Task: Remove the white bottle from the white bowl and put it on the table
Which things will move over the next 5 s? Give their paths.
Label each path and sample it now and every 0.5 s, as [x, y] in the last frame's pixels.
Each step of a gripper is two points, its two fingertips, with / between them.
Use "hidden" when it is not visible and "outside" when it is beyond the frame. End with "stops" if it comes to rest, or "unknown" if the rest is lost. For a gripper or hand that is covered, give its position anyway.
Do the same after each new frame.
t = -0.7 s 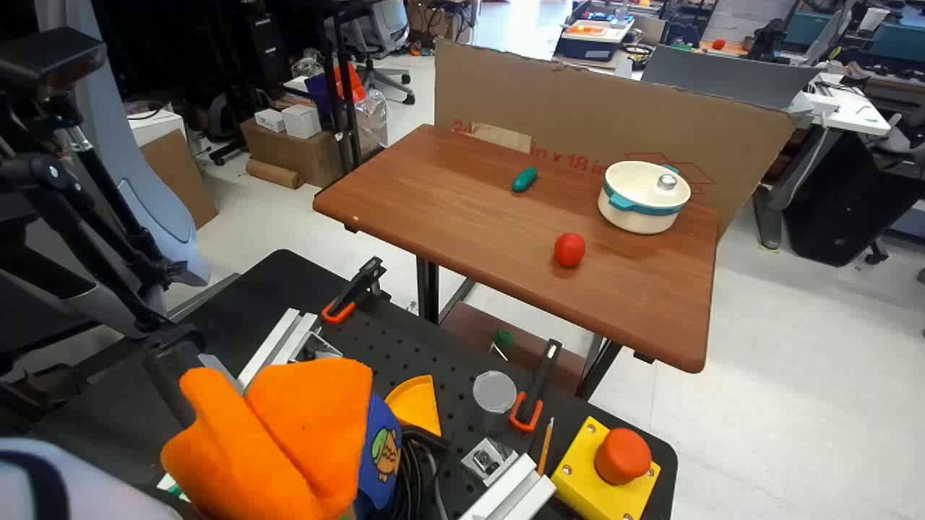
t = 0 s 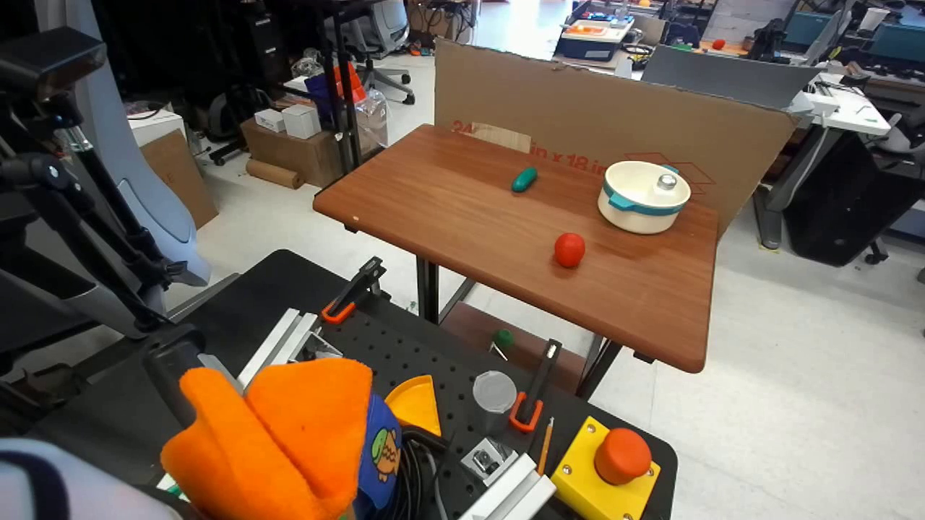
white bottle with silver cap: [659, 198] [659, 198] [659, 198] [659, 198] [659, 198] [659, 198] [659, 198] [658, 198] [660, 189] [666, 172] [671, 155]
gripper: outside outside outside [739, 25]/[652, 27] [687, 130]/[625, 116] [678, 173]/[622, 155] [679, 182]/[622, 163] [683, 191]/[635, 174] [673, 189]/[648, 180] [683, 138]/[655, 130] [705, 136]/[669, 127]

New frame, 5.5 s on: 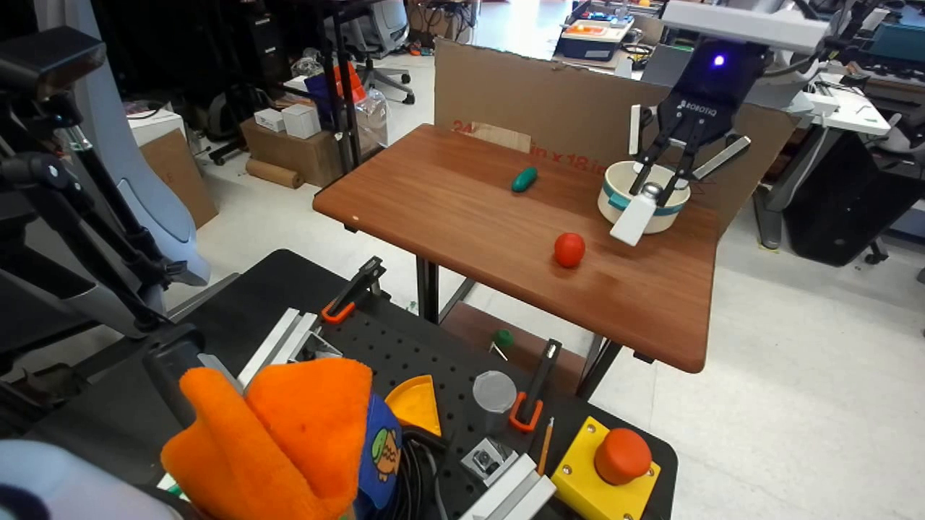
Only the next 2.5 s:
white bottle with silver cap: [636, 215] [645, 260] [665, 251] stops
gripper: [662, 208]/[633, 196] [666, 248]/[636, 241] [689, 234]/[658, 230] [687, 232]/[656, 228] [690, 233]/[628, 222] [686, 164]/[610, 148]

